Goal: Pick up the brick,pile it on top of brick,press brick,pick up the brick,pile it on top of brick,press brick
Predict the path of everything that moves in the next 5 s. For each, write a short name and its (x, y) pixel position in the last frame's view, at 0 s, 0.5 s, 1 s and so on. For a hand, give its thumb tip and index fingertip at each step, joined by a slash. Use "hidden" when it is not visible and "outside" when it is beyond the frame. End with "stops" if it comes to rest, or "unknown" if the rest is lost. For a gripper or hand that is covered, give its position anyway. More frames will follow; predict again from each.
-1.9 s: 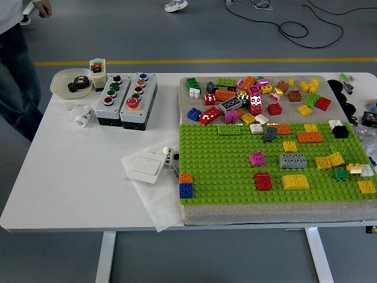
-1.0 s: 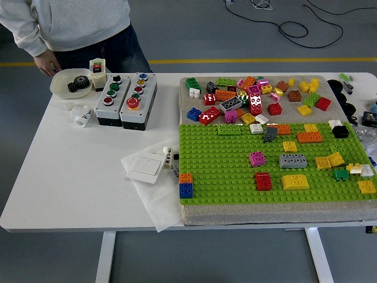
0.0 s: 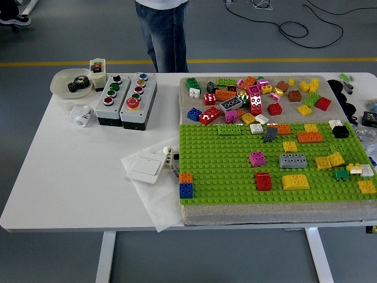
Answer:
human hand on the left: outside outside outside outside outside (148, 17)/(146, 21) (143, 43)/(140, 46) (148, 61)/(146, 64) (178, 48)/(176, 52) (196, 45)/(194, 48) (199, 45)/(197, 48)
human hand on the right: outside outside outside outside (200, 23)/(204, 27) (216, 40)/(220, 44) (237, 41)/(239, 47) (270, 77)/(277, 88) (263, 104)/(276, 122) (264, 113)/(275, 129) (275, 122)/(280, 134)

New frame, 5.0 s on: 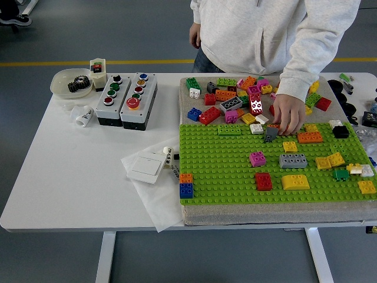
white and black robot hand: outside outside outside outside (366, 73)/(376, 59) (369, 93)/(370, 83) (352, 101)/(359, 87) (314, 127)/(323, 105) (287, 157)/(287, 136) (283, 168)/(282, 146) (283, 169)/(282, 146)
human hand on the left: (199, 45)/(197, 48) (197, 47)/(196, 51) (195, 48)/(194, 52) (192, 49)/(190, 53) (190, 48)/(188, 51) (188, 47)/(186, 50) (190, 47)/(189, 51) stops
human hand on the right: (275, 122)/(280, 134) (279, 123)/(281, 135) (279, 124)/(281, 135) (277, 124)/(281, 136) (274, 124)/(283, 140) (282, 134)/(292, 152) (270, 120)/(276, 134) (266, 114)/(270, 127) stops

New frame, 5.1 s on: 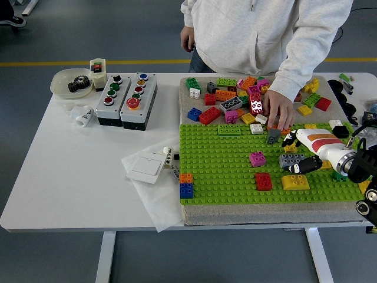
long gray brick: (293, 161) (293, 161) (292, 157) (292, 159) (290, 160) (289, 153) (292, 161) (295, 171) (298, 176) stops
white and black robot hand: (283, 169)/(282, 146) (286, 169)/(285, 148) (287, 162)/(287, 149) (286, 165)/(286, 154) (285, 165)/(284, 153) (283, 158)/(283, 148) (286, 167)/(285, 155) (289, 176)/(288, 165) (292, 181)/(291, 170) stops
human hand on the left: (191, 48)/(189, 51) (191, 48)/(189, 51) (190, 48)/(188, 51) (191, 48)/(189, 51) (190, 47)/(188, 51) (193, 46)/(191, 49) (183, 41)/(182, 44) (168, 21)/(168, 25) (162, 13)/(162, 18) (167, 17)/(169, 23) (169, 18)/(171, 24)
human hand on the right: (266, 114)/(270, 127) (266, 114)/(270, 127) (266, 114)/(270, 127) (266, 114)/(270, 127) (266, 114)/(270, 127) (266, 114)/(270, 127) (265, 81)/(268, 87) (252, 41)/(252, 44) (239, 19)/(237, 26) (235, 25)/(229, 37) (234, 31)/(230, 40)

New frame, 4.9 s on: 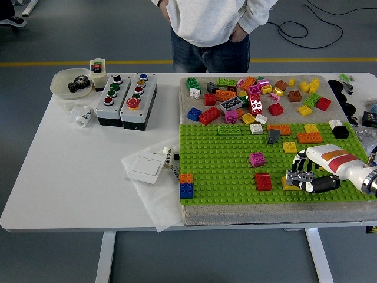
white and black robot hand: (293, 183)/(293, 172) (293, 184)/(293, 173) (295, 187)/(296, 172) (295, 186)/(297, 170) (291, 179)/(294, 161) (288, 182)/(295, 164) (281, 193)/(285, 176) (284, 195)/(288, 178) (286, 197)/(290, 180) stops
human hand on the left: (170, 18)/(171, 24) (168, 18)/(170, 24) (173, 32)/(176, 36) (199, 45)/(201, 50) (190, 59)/(193, 64) (175, 66)/(177, 71) (170, 74)/(168, 78) stops
human hand on the right: (234, 31)/(230, 40) (233, 31)/(229, 40) (245, 32)/(242, 41) (267, 50)/(263, 58) (263, 52)/(260, 60) (260, 50)/(256, 58) (260, 48)/(256, 57) (258, 52)/(255, 59) stops

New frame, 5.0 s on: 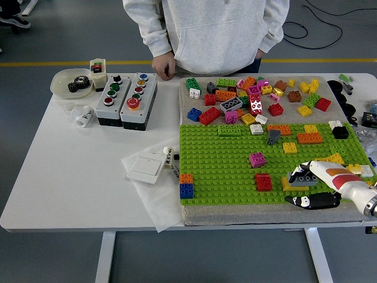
long gray brick: (302, 179) (302, 179) (297, 180) (294, 181) stops
white and black robot hand: (285, 199)/(290, 182) (285, 199)/(290, 183) (280, 202)/(285, 185) (277, 204)/(282, 186) (276, 201)/(280, 182) (279, 193)/(283, 174) (285, 173)/(291, 153) (293, 159)/(301, 139) (297, 151)/(307, 132) (299, 147)/(309, 129) (302, 143)/(312, 125)
human hand on the left: (171, 75)/(167, 79) (171, 75)/(167, 80) (169, 76)/(165, 80) (167, 77)/(163, 81) (166, 79)/(162, 83) (166, 81)/(162, 85) (166, 81)/(162, 86) (166, 82)/(163, 86) (200, 109)/(199, 119) (255, 147)/(256, 166) (224, 111)/(225, 125)
human hand on the right: (257, 55)/(254, 61) (257, 55)/(254, 61) (277, 49)/(273, 55) (285, 78)/(287, 87) (277, 125)/(291, 141) stops

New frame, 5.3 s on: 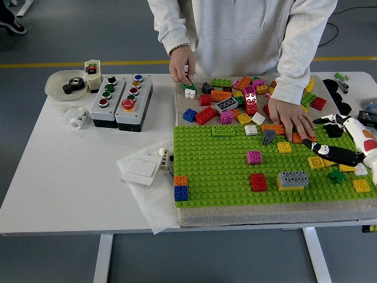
long dark green brick: (189, 86) (185, 74) (188, 73) (188, 84) (191, 84) stops
small white brick: (190, 94) (189, 101) stops
white and black robot hand: (303, 141)/(313, 122) (299, 146)/(308, 126) (287, 169)/(294, 148) (279, 186)/(285, 166) (274, 194)/(279, 174) (271, 194)/(276, 175) (272, 194)/(277, 175) (267, 196)/(272, 178) (265, 196)/(270, 177) (267, 189)/(273, 170) (276, 171)/(285, 152)
human hand on the left: (191, 78)/(191, 85) (178, 77)/(175, 85) (189, 73)/(183, 76) (195, 81)/(185, 80) (199, 75)/(187, 78) (197, 79)/(186, 88) (202, 69)/(189, 80) (208, 21)/(195, 36) (193, 30)/(193, 39) (173, 65)/(169, 70) (154, 72)/(142, 74)

